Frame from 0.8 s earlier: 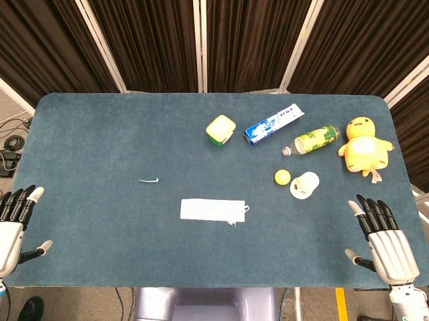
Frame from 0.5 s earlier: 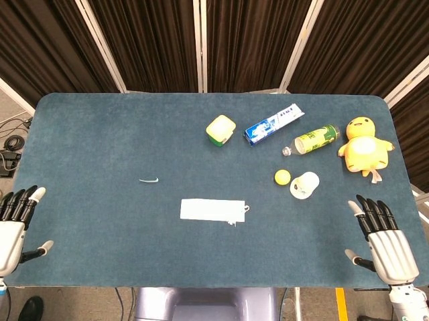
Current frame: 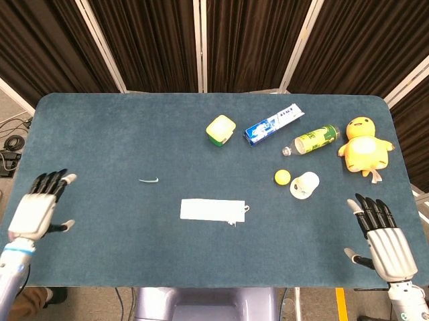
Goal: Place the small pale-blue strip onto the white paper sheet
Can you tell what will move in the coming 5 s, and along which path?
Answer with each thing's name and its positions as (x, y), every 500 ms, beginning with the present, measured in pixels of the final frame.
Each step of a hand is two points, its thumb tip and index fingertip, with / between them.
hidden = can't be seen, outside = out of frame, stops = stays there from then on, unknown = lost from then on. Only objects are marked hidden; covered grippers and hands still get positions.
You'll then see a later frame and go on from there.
small pale-blue strip: (149, 181) (149, 181) (149, 181) (149, 181) (151, 183) (176, 192) (195, 203) (204, 209) stops
left robot hand: (73, 221)/(75, 176) (115, 185)/(119, 173) (133, 184)/(137, 175) (142, 183)/(145, 179) (148, 184)/(149, 181) (170, 192)/(172, 189) (191, 201)/(194, 198) (198, 208)/(213, 182) (174, 194)/(191, 150) (118, 196)/(122, 147) (63, 212)/(56, 160)
right robot hand: (346, 249)/(349, 200) (349, 245)/(352, 197) (353, 243)/(356, 195) (356, 242)/(360, 194) (357, 242)/(361, 194) (357, 242)/(362, 193) (360, 241)/(365, 193) (360, 241)/(366, 193) (358, 242)/(362, 194) (331, 233)/(325, 194) (285, 219)/(268, 198)

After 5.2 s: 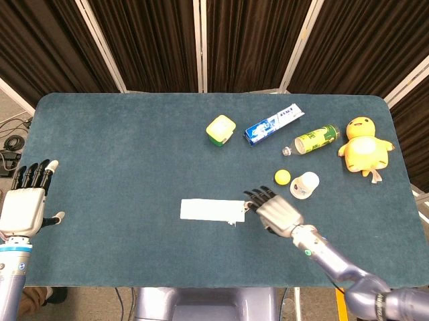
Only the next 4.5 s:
right robot hand: (261, 219)/(246, 205) (223, 217)/(214, 210) (217, 215)/(208, 210) (218, 214)/(210, 209) (221, 215)/(214, 211) (222, 215)/(216, 210) (224, 213)/(218, 208) (223, 215)/(217, 210) (224, 205)/(217, 196) (267, 205)/(252, 175)

